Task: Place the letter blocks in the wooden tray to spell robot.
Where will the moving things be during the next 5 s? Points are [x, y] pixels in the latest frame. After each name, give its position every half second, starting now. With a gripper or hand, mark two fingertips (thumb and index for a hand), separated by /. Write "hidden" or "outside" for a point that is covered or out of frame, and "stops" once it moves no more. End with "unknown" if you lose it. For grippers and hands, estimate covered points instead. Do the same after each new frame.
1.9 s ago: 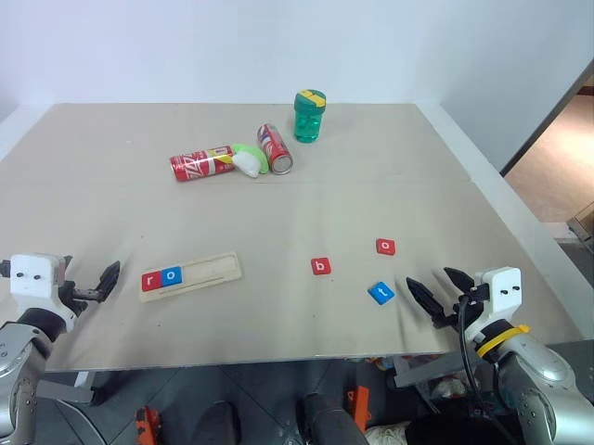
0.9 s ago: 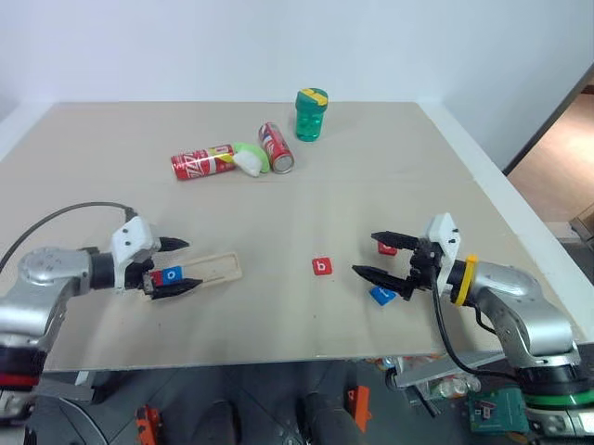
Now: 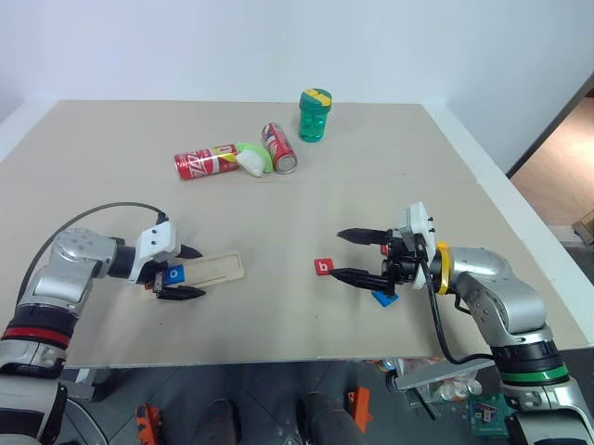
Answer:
wooden tray: [192, 275] [194, 274] [256, 270] [276, 271] [275, 271] [272, 271] [269, 271] stops
red letter r block: [153, 279] [156, 276] [221, 266] [240, 266] [239, 269] [236, 270] [233, 270] stops
blue letter o block: [174, 274] [175, 273] [239, 266] [258, 266] [257, 268] [254, 268] [251, 269] stops
red letter b block: [324, 267] [322, 266] [337, 269] [341, 269] [339, 269] [336, 269] [333, 268] [328, 267] [310, 261] [291, 254] [279, 261]
red letter o block: [389, 248] [387, 247] [403, 251] [407, 253] [405, 252] stops
blue letter t block: [384, 295] [381, 293] [398, 299] [401, 300] [400, 299] [397, 299] [394, 298] [393, 298] [394, 299] [395, 301] hidden
left gripper: [203, 256]/[206, 293] [203, 254]/[207, 286] [265, 251]/[266, 286] [282, 253]/[286, 286] [283, 249]/[289, 285] [275, 253]/[287, 287] [266, 257]/[286, 290] [254, 258]/[280, 291] [231, 261]/[260, 291] [208, 263]/[240, 290] [206, 263]/[238, 288]
right gripper: [337, 235]/[329, 272] [333, 233]/[327, 272] [341, 235]/[333, 275] [343, 238]/[334, 278] [340, 232]/[329, 267] [336, 238]/[326, 272] [333, 245]/[322, 277] [329, 248]/[316, 278] [310, 246]/[298, 271] [292, 244]/[281, 264] [281, 251]/[269, 269]

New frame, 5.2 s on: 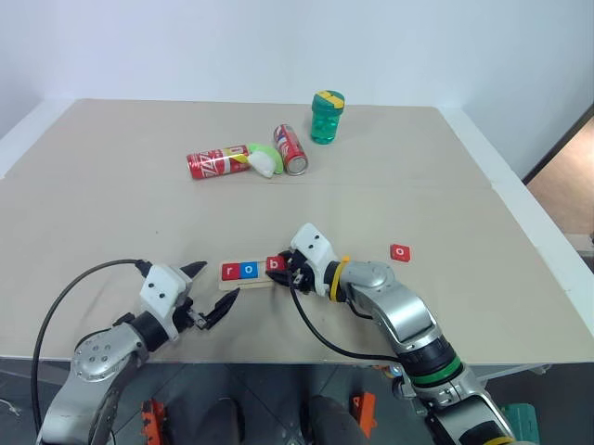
red letter b block: [275, 264] [270, 268] [269, 267] stops
red letter o block: [400, 252] [400, 252] [400, 252] [400, 252] [399, 252] [398, 251] [399, 252] [398, 251] [394, 249] [398, 249] [350, 250]
left gripper: [207, 262]/[239, 287] [212, 265]/[244, 291] [215, 266]/[247, 293] [218, 266]/[250, 294] [224, 268]/[255, 296] [230, 271]/[260, 302] [228, 276]/[257, 305] [238, 280]/[263, 313] [263, 286]/[279, 330] [258, 287]/[276, 330] [248, 277]/[269, 314]
right gripper: [278, 255]/[265, 272] [273, 258]/[260, 276] [272, 257]/[259, 275] [274, 251]/[257, 273] [276, 254]/[260, 274] [270, 271]/[266, 277] [262, 271]/[259, 275] [299, 257]/[293, 268] [398, 222]/[385, 251] [394, 239]/[383, 257] [344, 242]/[338, 258]
human hand on the left: outside outside outside outside outside outside outside outside [39, 311]/[55, 280] [76, 329]/[94, 300] outside

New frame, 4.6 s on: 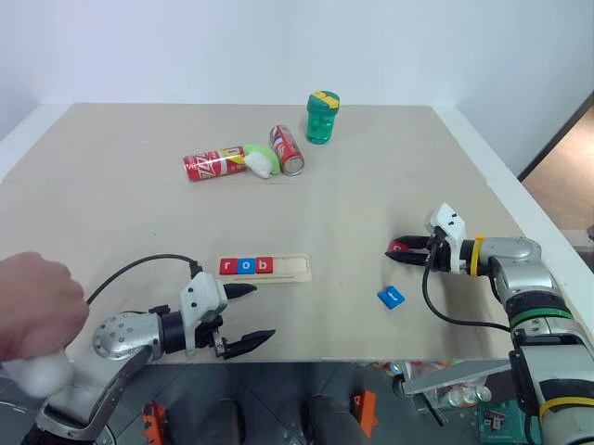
red letter o block: [398, 248] [338, 251] [289, 256] [283, 262] stops
left gripper: [257, 287]/[276, 330] [245, 275]/[268, 310] [235, 264]/[262, 294] [234, 263]/[263, 292] [233, 264]/[262, 293] [231, 264]/[259, 293] [230, 264]/[257, 294] [230, 266]/[258, 295] [237, 270]/[262, 303] [252, 278]/[271, 319] [265, 291]/[277, 338]
right gripper: [394, 239]/[385, 253] [332, 243]/[326, 260] [281, 247]/[278, 266] [274, 251]/[272, 272] [273, 233]/[266, 259] [272, 226]/[264, 244] [267, 249]/[263, 256] [266, 254]/[264, 258] [290, 248]/[284, 258] [345, 230]/[331, 253] [399, 289]/[371, 308]

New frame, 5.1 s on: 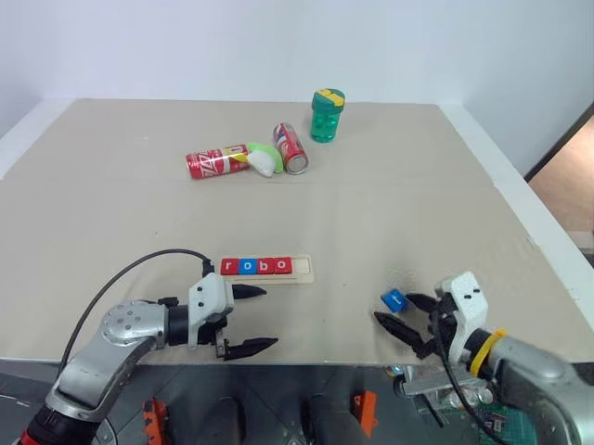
blue letter t block: [394, 300] [392, 299] [353, 277] [328, 264] [328, 265] [329, 265] [319, 261] [305, 262] [296, 261] stops
left gripper: [267, 292]/[278, 339] [273, 286]/[286, 334] [269, 287]/[284, 334] [267, 287]/[281, 334] [264, 287]/[280, 333] [260, 285]/[278, 330] [254, 271]/[276, 311] [249, 267]/[272, 304] stops
right gripper: [406, 296]/[374, 312] [399, 293]/[379, 299] [361, 271]/[342, 279] [339, 234]/[319, 251] [332, 220]/[319, 250] [318, 256]/[321, 281] [312, 253]/[311, 272] [300, 253]/[298, 271] [291, 253]/[289, 270] [288, 249]/[287, 268] [287, 246]/[286, 267]

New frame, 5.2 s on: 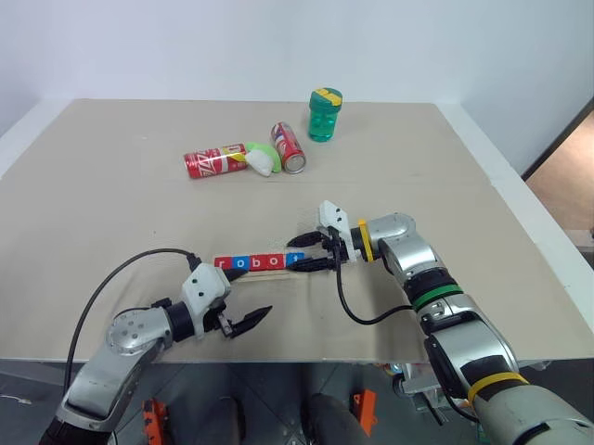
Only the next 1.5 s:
right gripper: [287, 245]/[286, 267] [291, 237]/[288, 266] [308, 233]/[301, 238] [311, 250]/[307, 253]

